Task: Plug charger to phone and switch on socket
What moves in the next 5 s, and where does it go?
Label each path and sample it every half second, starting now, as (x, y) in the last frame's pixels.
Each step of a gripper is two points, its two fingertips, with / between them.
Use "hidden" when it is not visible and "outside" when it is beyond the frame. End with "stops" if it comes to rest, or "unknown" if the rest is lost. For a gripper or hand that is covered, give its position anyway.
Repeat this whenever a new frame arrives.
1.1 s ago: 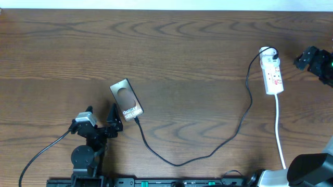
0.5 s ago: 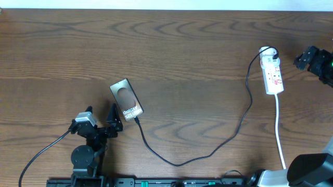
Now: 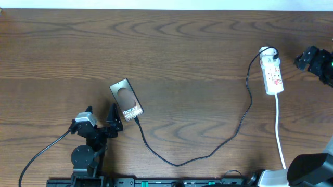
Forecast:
robot's right gripper: (296, 61)/(322, 75) (301, 63)/(328, 77) (291, 24)/(325, 32) (244, 75)/(272, 76) (241, 101)/(269, 101) (241, 106)/(268, 106) (235, 108)/(264, 104) stops

